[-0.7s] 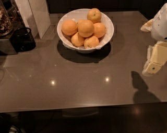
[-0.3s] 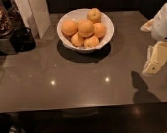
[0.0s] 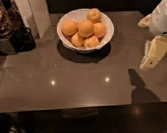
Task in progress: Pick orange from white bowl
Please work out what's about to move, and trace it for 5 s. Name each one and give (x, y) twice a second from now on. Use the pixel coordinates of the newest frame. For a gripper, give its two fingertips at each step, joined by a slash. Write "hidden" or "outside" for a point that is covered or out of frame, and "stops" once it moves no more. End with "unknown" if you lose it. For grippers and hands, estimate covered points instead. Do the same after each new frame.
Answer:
white robot gripper: (143, 69)/(139, 25) (132, 53)/(125, 12) (126, 45)/(117, 5) (120, 41)/(111, 2) (112, 38)/(101, 3) (106, 36)/(95, 3) (105, 36)/(96, 3) (97, 38)/(88, 7) (94, 38)/(85, 8) (91, 40)/(83, 11) (90, 41)/(82, 13)

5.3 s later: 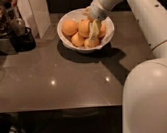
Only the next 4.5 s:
orange: (86, 29) (86, 29) (86, 29) (86, 29) (86, 29) (87, 28) (90, 28) (97, 38) (104, 47) (109, 51)
metal serving tongs: (17, 19) (23, 27) (25, 33) stops
white robot gripper: (91, 41)/(83, 14) (90, 40)/(84, 17) (87, 37)/(85, 21) (87, 37)/(85, 21) (87, 37)/(85, 21) (88, 37)/(85, 20) (92, 37)/(88, 19) (100, 48)/(94, 29) (106, 57)/(100, 37) (111, 62)/(105, 40)

